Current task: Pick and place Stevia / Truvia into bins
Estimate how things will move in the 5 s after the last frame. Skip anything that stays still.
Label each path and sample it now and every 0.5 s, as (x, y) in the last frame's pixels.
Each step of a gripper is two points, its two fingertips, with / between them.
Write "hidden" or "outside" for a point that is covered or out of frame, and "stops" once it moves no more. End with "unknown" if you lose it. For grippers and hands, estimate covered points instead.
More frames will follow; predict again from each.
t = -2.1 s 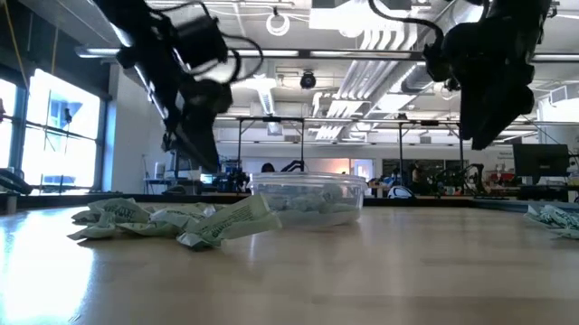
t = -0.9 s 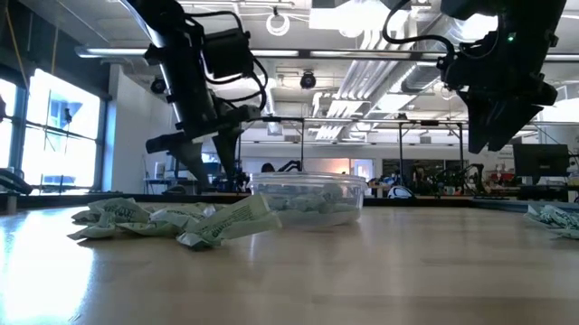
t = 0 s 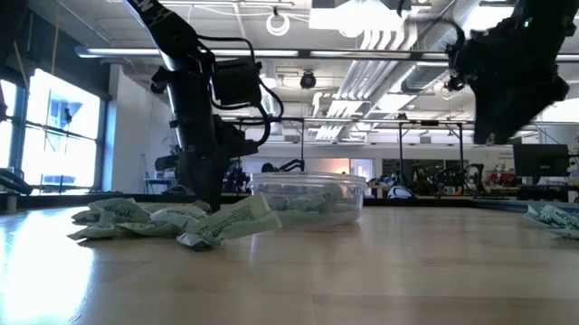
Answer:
green sweetener packet: (209, 209) (276, 121) (308, 198) stops
robot's left gripper: (210, 214)/(214, 214) (288, 132)/(289, 131) (305, 167)/(329, 149) (249, 120)/(261, 115) (249, 170)/(244, 171) (248, 200)/(240, 204) (246, 209)/(242, 211) (240, 190)/(241, 190) (315, 127)/(316, 126) (246, 151)/(253, 150) (244, 180)/(240, 181)
robot's right gripper: (479, 142)/(497, 146) (448, 75)/(462, 88) (531, 69)/(527, 88) (520, 82)/(523, 95) (478, 86)/(495, 100) (442, 89)/(464, 101) (438, 90)/(460, 102) (450, 95)/(467, 104) (515, 130)/(519, 136) (550, 129)/(548, 140) (515, 130)/(522, 140)

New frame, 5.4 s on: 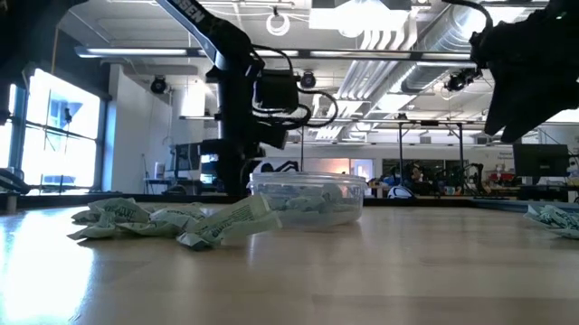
green sweetener packet: (220, 208) (220, 205) (220, 201) (289, 139) (315, 163) (307, 195) (303, 198) stops
green sweetener packet: (545, 217) (545, 217) (545, 217) (545, 217) (545, 217) (545, 217) (545, 217) (542, 218) (498, 203) (363, 145) (323, 168)
robot's left gripper: (244, 201)/(236, 204) (238, 209)/(230, 211) (221, 203)/(221, 203) (306, 127)/(306, 127) (297, 182)/(299, 182) (287, 174)/(302, 166) (275, 106)/(282, 94) (255, 130)/(259, 122) (229, 176)/(234, 168) (246, 176)/(251, 169) (229, 182)/(235, 174)
robot's right gripper: (489, 133)/(504, 143) (467, 136)/(485, 144) (483, 117)/(492, 129) (551, 109)/(541, 120) outside (554, 174)/(556, 176) (531, 212)/(551, 210) (542, 233)/(561, 231) (490, 211)/(491, 211) (353, 145)/(354, 146) (303, 160)/(312, 169)

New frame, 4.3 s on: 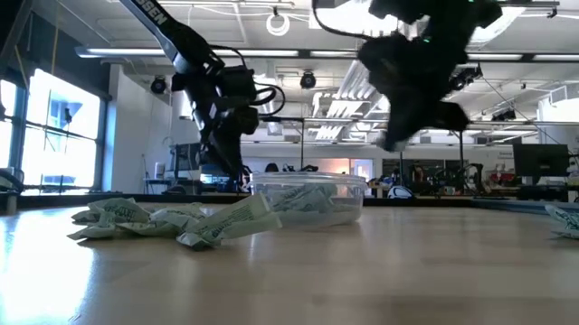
green sweetener packet: (391, 143) (323, 156) (321, 192) stops
green sweetener packet: (188, 210) (188, 210) (188, 210) (188, 210) (188, 210) (210, 190) (272, 151) (316, 152) (315, 185) (315, 191) (315, 191)
robot's left gripper: (237, 179)/(242, 172) (239, 179)/(245, 171) (213, 185)/(220, 177) (191, 188)/(202, 189) (180, 209)/(193, 213) (189, 212)/(189, 212) (315, 116)/(316, 116) (311, 167)/(319, 162) (300, 129)/(319, 109) (265, 116)/(278, 104) (246, 126)/(254, 117)
robot's right gripper: (389, 150)/(390, 150) (312, 167)/(314, 169) (339, 147)/(356, 152) (427, 163)/(444, 160) (431, 156)/(449, 156) (425, 145)/(441, 145) (518, 158)/(521, 158) (565, 174)/(554, 179) outside outside outside

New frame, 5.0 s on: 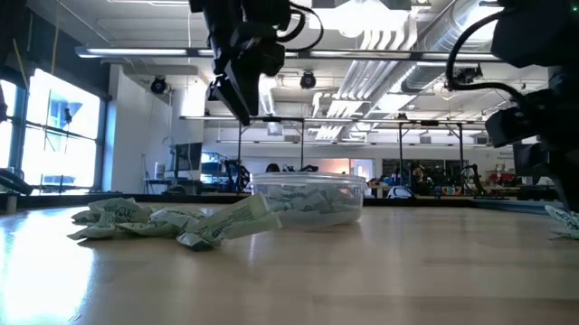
green sweetener packet: hidden (518, 166) (344, 141) (326, 193) stops
green sweetener packet: (567, 221) (567, 221) (567, 221) (567, 221) (567, 221) (567, 221) (568, 221) (564, 217) (436, 177) (337, 109) (323, 190)
robot's left gripper: (246, 126)/(254, 117) (226, 124)/(233, 118) (218, 133)/(224, 128) (212, 156)/(219, 148) (240, 149)/(248, 139) (244, 142)/(255, 129) (254, 138)/(265, 123) (242, 142)/(249, 130) (204, 145)/(212, 138) (174, 161)/(184, 154) (179, 161)/(187, 151)
robot's right gripper: outside (497, 180)/(498, 181) (330, 147)/(330, 147) (310, 154)/(319, 162) (438, 155)/(439, 160) (576, 195)/outside outside outside (438, 184)/(438, 184) (327, 115)/(327, 115) (320, 126)/(331, 143)

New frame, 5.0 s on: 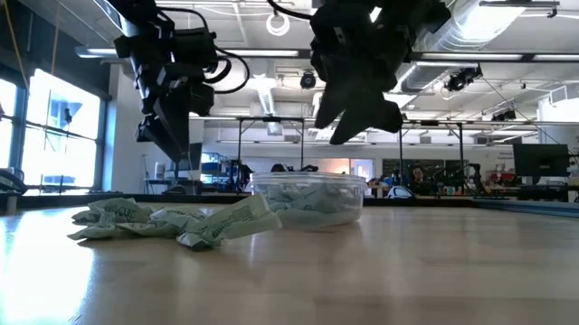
green sweetener packet: (326, 193) (326, 193) (326, 193) (326, 193) (326, 193) (326, 193) (326, 193) (331, 195) (337, 198) (342, 200) (342, 200)
green sweetener packet: hidden hidden hidden hidden hidden (298, 116) (309, 151) (303, 165) (291, 172) (281, 177) (281, 177)
robot's left gripper: (179, 161)/(187, 151) (267, 158)/(271, 147) (281, 193)/(281, 194) (287, 208)/(287, 210) (274, 194)/(274, 194) (283, 132)/(283, 131) (303, 167)/(303, 167) (300, 201)/(301, 200) (284, 187)/(292, 168) (298, 116)/(304, 106) (253, 194)/(254, 196)
robot's right gripper: (320, 126)/(331, 143) (384, 109)/(399, 123) (431, 100)/(452, 111) (437, 103)/(459, 112) (443, 103)/(463, 111) (502, 127)/(509, 129) (509, 131)/(513, 134) (500, 128)/(505, 132) (499, 130)/(503, 132) (496, 132)/(499, 133) (491, 133)/(501, 136)

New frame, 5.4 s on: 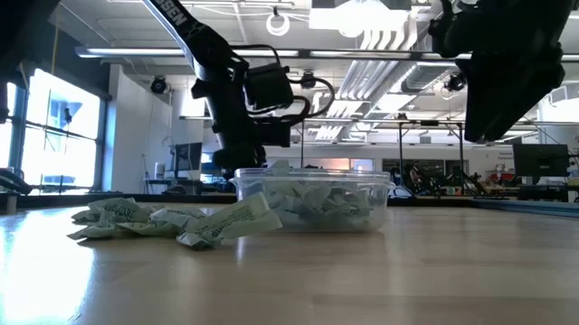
green sweetener packet: (281, 177) (281, 177) (281, 177) (281, 177) (281, 177) (280, 185) (279, 192) stops
green sweetener packet: hidden hidden (262, 128) (287, 85) (306, 110) (309, 168) (308, 184) stops
robot's left gripper: (261, 214)/(258, 218) (234, 209)/(234, 209) (259, 132)/(259, 132) (293, 73)/(293, 73) (317, 98)/(317, 98) (298, 188)/(300, 187) (304, 141)/(309, 127) (303, 135)/(311, 127) (288, 197)/(291, 197) (290, 214)/(290, 215) (283, 183)/(283, 183)
robot's right gripper: (472, 139)/(489, 142) (472, 140)/(486, 142) (478, 143)/(479, 140) (476, 136)/(479, 132) (503, 133)/(506, 131) (516, 135)/(518, 132) (523, 136)/(522, 132) (513, 138)/(510, 132) (506, 138)/(511, 134) (494, 140)/(502, 136) (493, 140)/(500, 136)

